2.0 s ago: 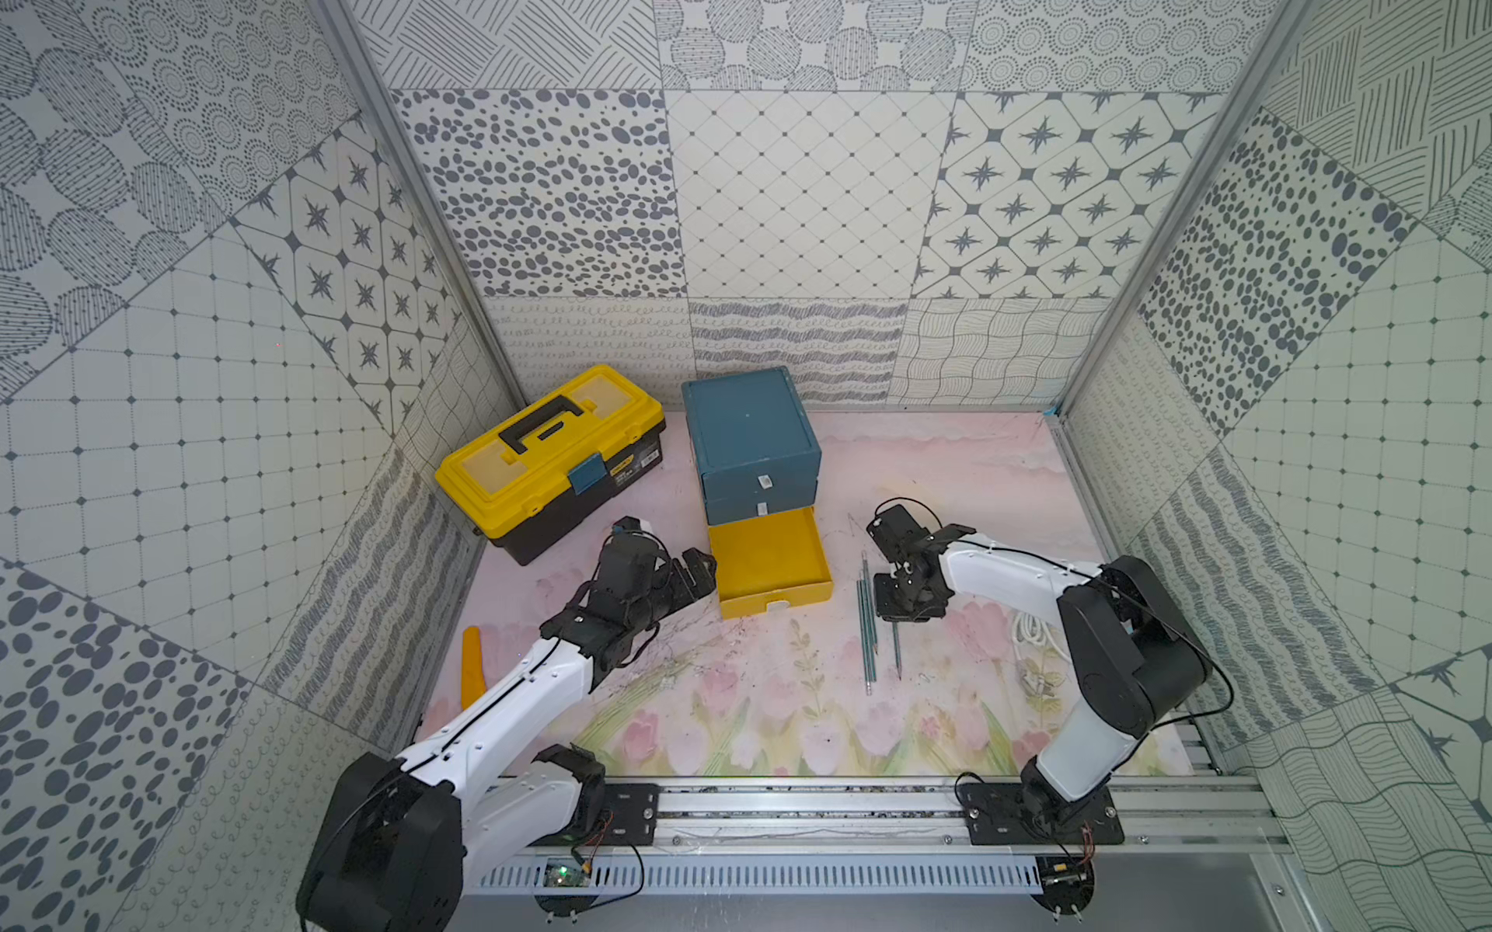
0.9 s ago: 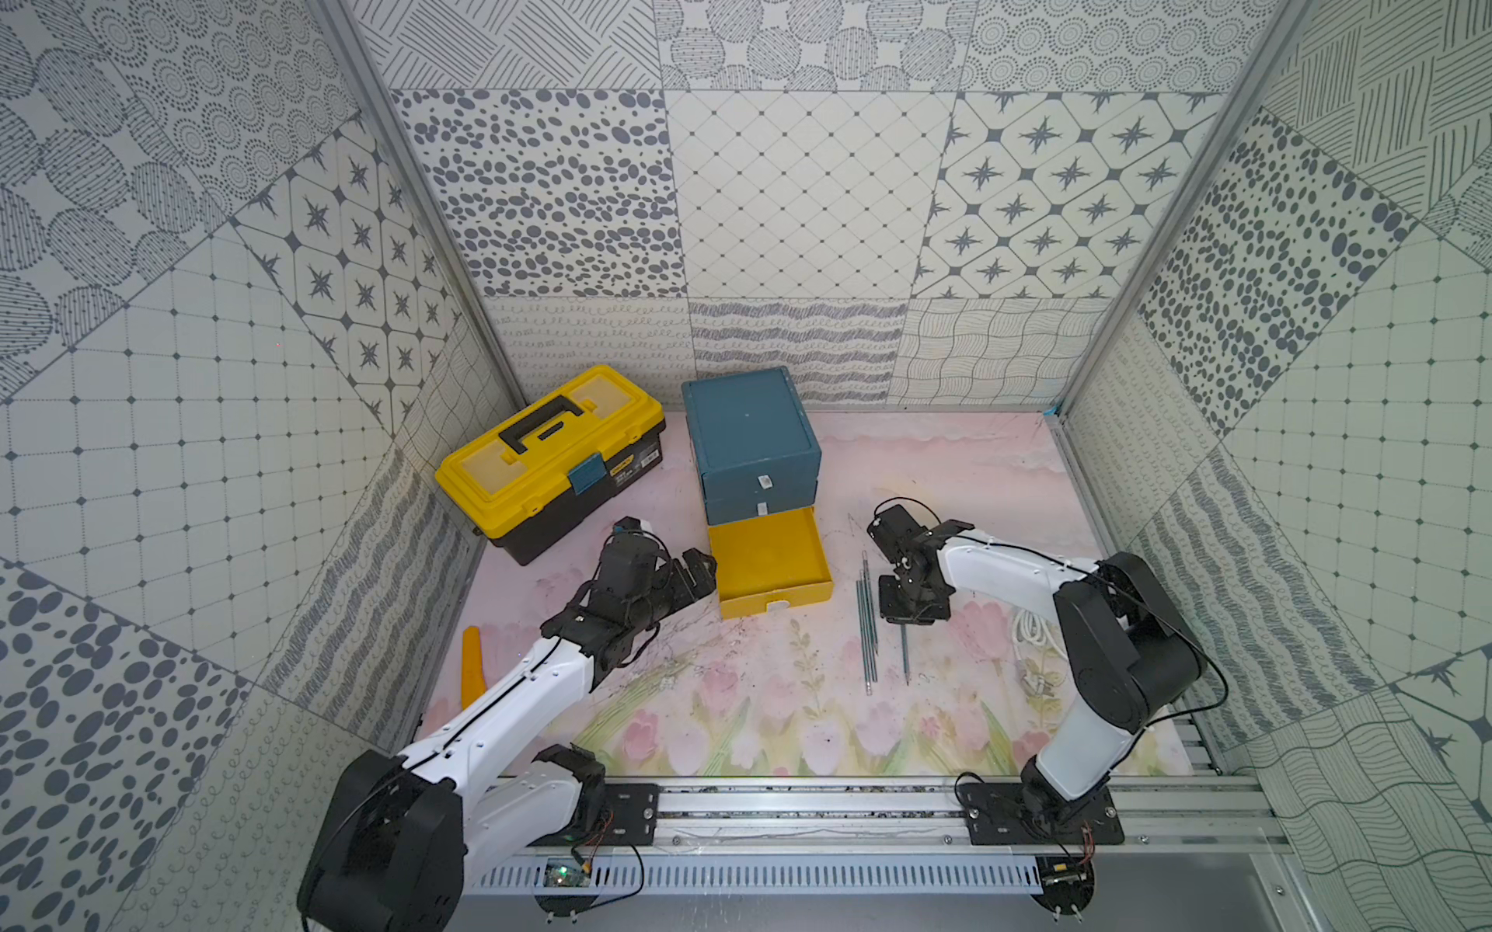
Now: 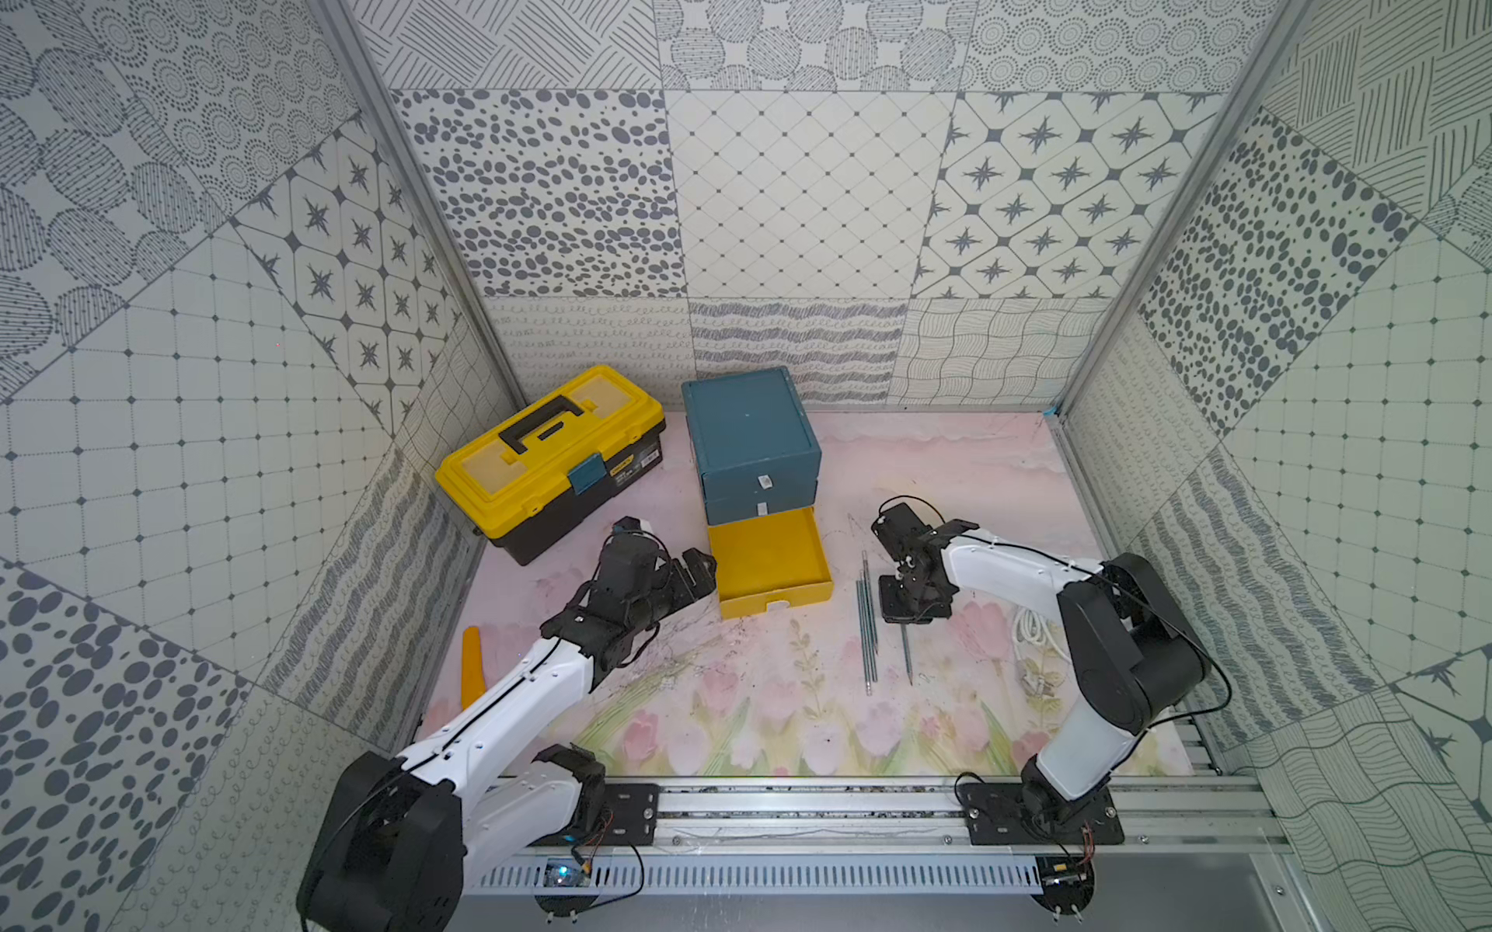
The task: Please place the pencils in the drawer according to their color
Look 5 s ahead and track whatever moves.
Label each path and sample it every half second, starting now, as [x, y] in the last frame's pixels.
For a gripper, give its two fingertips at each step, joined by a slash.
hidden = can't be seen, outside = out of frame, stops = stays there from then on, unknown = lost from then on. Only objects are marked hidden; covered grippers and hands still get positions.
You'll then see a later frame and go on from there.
grey-green pencil: [904, 627] [893, 594] [832, 543] [781, 548] [759, 559] [756, 573] stops
robot's right gripper: [897, 619]/[902, 619] [884, 592]/[889, 591] [820, 547]/[824, 544] [759, 543]/[762, 539] [758, 552]/[760, 547] [757, 563]/[765, 545] [781, 541]/[796, 528] [874, 576]/[891, 574] [875, 604]/[889, 603] [867, 596]/[881, 595] [865, 596]/[877, 596]

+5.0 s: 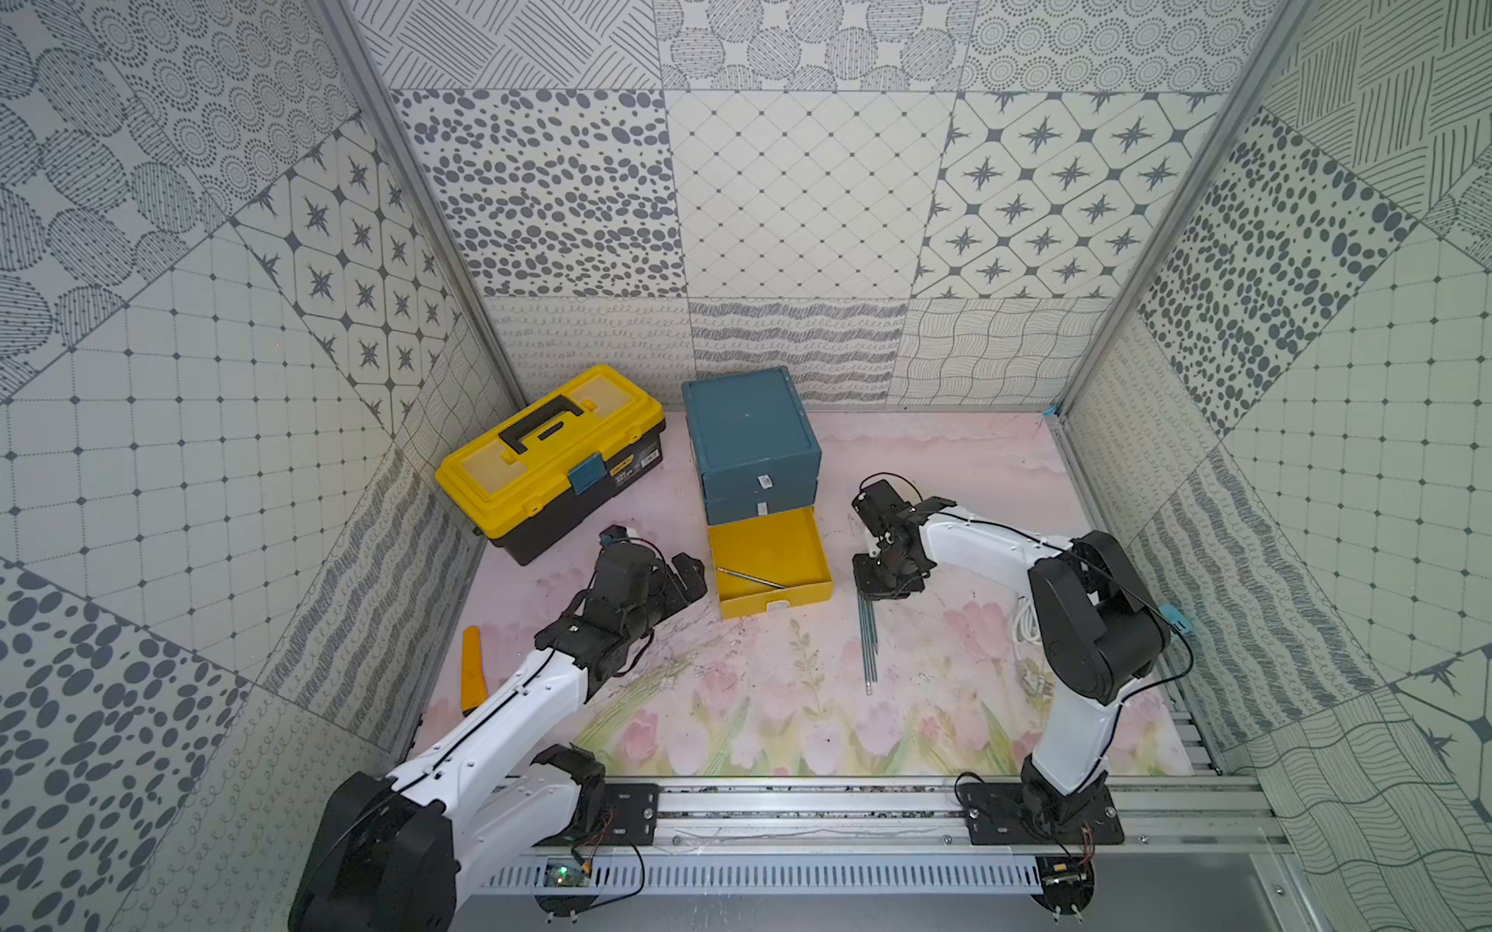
grey-green pencil: [870, 603] [874, 601] [877, 601] [879, 601] [882, 601] [893, 599] [871, 573] [825, 558] [781, 550] [769, 552] [769, 556]
robot's right gripper: [865, 596]/[877, 596] [869, 595]/[879, 595] [875, 601]/[885, 600] [875, 603]/[881, 603] [878, 601]/[883, 601] [888, 603]/[893, 602] [872, 577]/[878, 576] [808, 551]/[812, 548] [781, 553]/[783, 548] [768, 553]/[770, 548] [767, 561]/[769, 556]

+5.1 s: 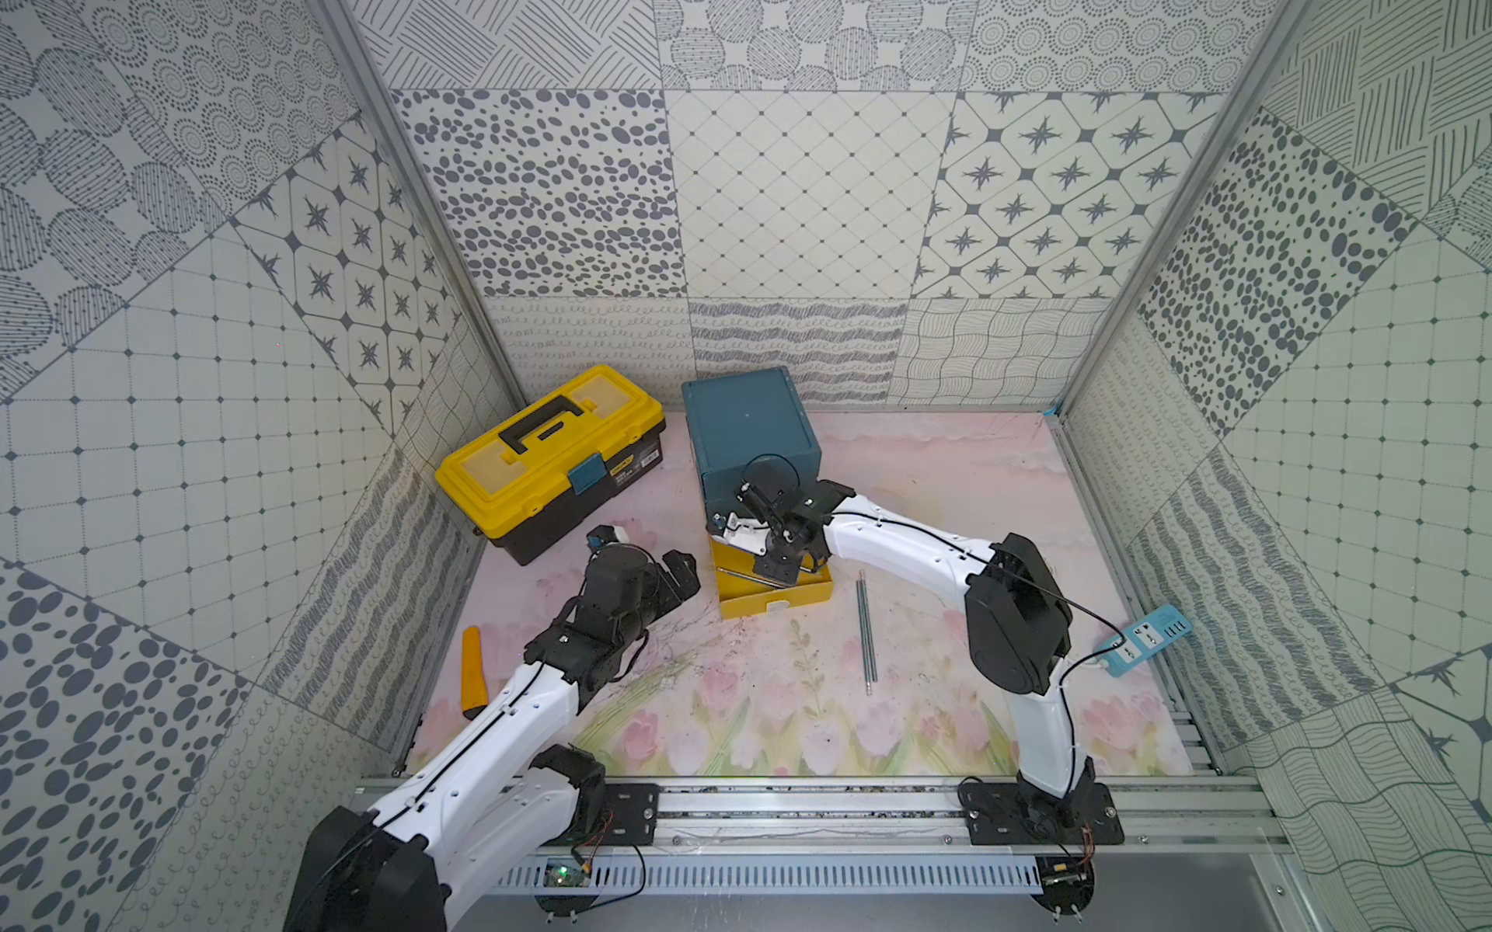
robot's right gripper: [767, 561]/[769, 556] [766, 564]/[770, 553] [777, 550]/[785, 537] [832, 574]/[845, 568] [882, 594]/[895, 592] [877, 608]/[885, 608] [865, 611]/[876, 611] [864, 613]/[874, 613] [864, 617]/[874, 617] stops

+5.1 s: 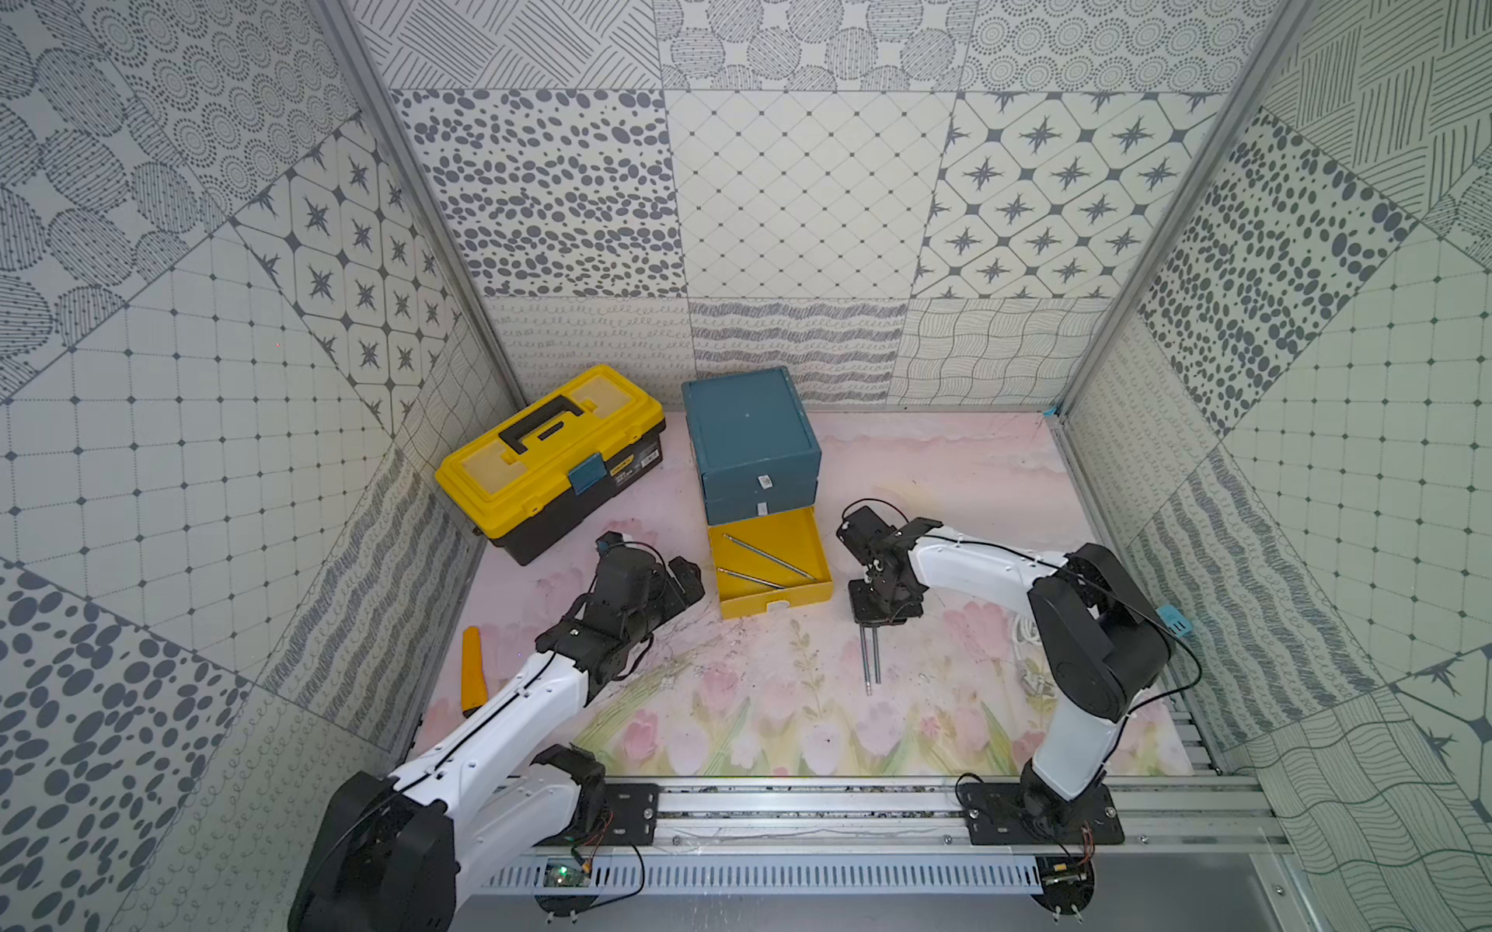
grey-green pencil: [874, 631] [884, 635] [893, 638] [890, 616] [865, 578] [819, 556] [781, 545] stops
robot's right gripper: [872, 624]/[881, 623] [874, 624]/[880, 624] [882, 625]/[887, 625] [891, 609]/[896, 607] [861, 568]/[865, 566] [804, 550]/[807, 545] [775, 548]/[776, 542] [765, 550]/[767, 545] [766, 551]/[768, 546] stops

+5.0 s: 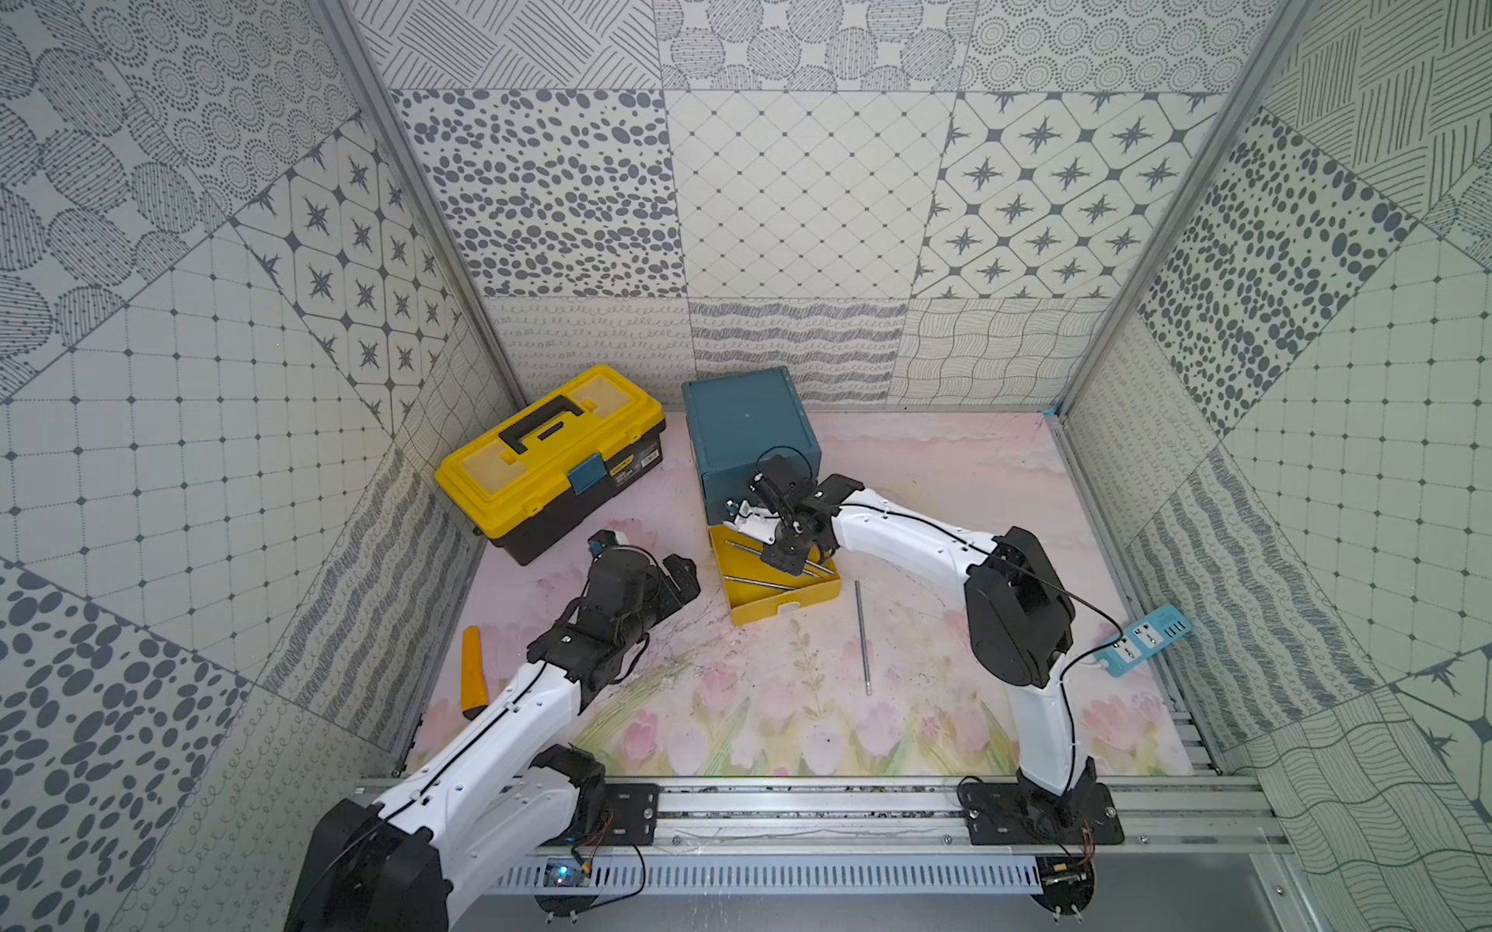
robot's right gripper: [777, 550]/[779, 545] [779, 555]/[781, 550] [781, 558]/[784, 553] [779, 558]/[784, 548] [777, 539]/[784, 528] [808, 544]/[820, 535] [855, 582]/[870, 578] [863, 616]/[883, 615] [852, 638]/[877, 637] stops

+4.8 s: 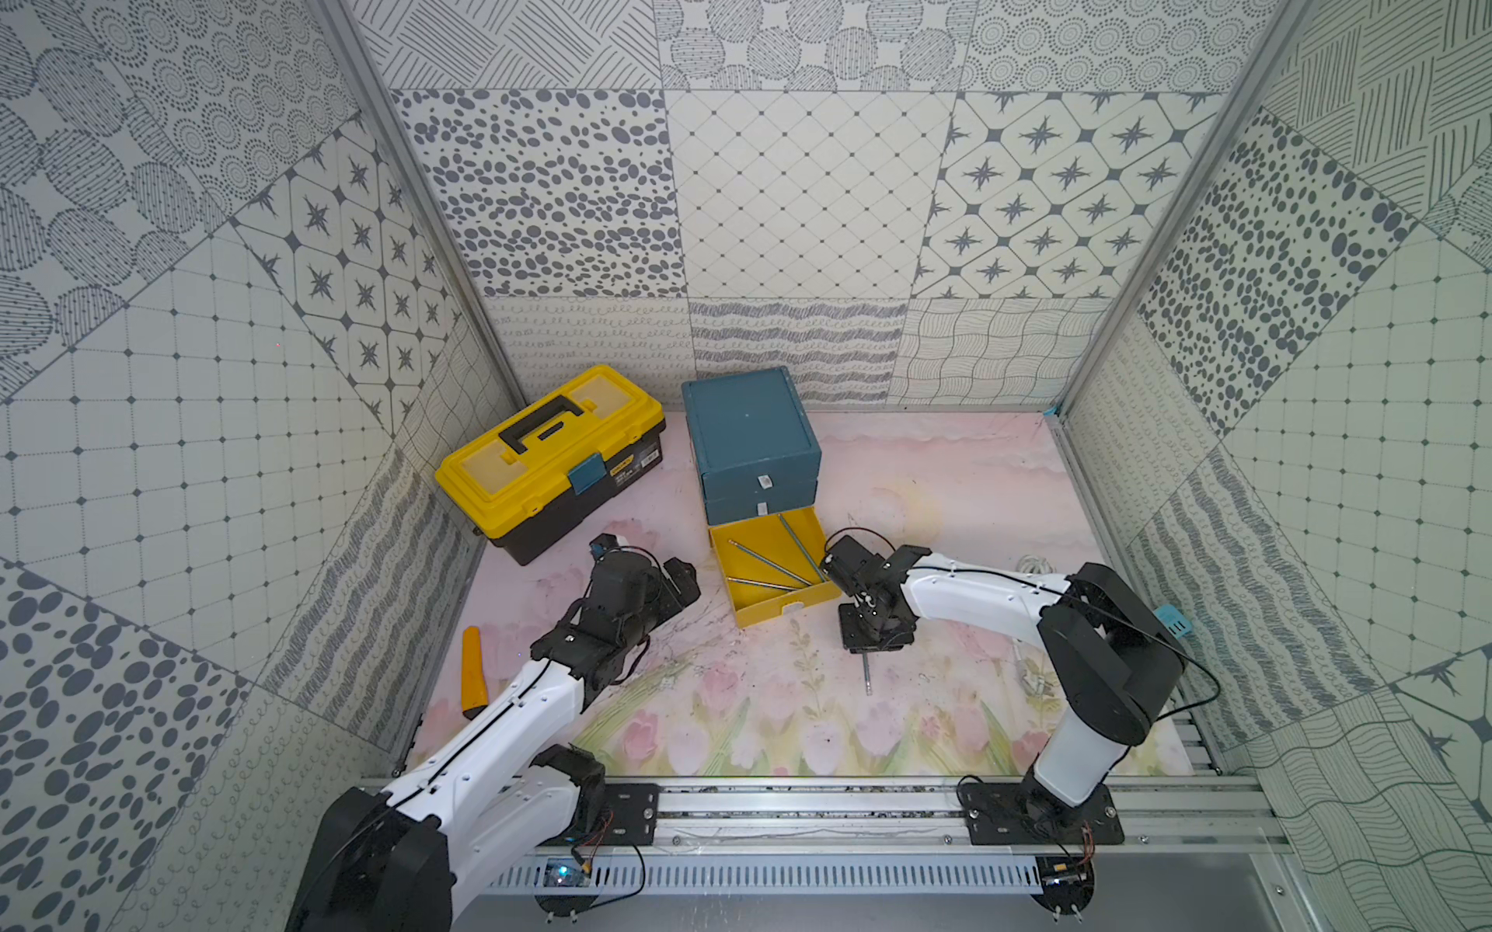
grey-green pencil: [863, 636] [863, 636] [864, 636] [866, 635] [884, 620] [883, 594] [833, 552] [785, 546] [780, 552] stops
robot's right gripper: [856, 645]/[875, 643] [859, 644]/[867, 644] [860, 644]/[865, 644] [862, 642]/[867, 641] [880, 619]/[885, 619] [882, 595]/[887, 594] [831, 557]/[835, 554] [790, 552]/[792, 548] stops

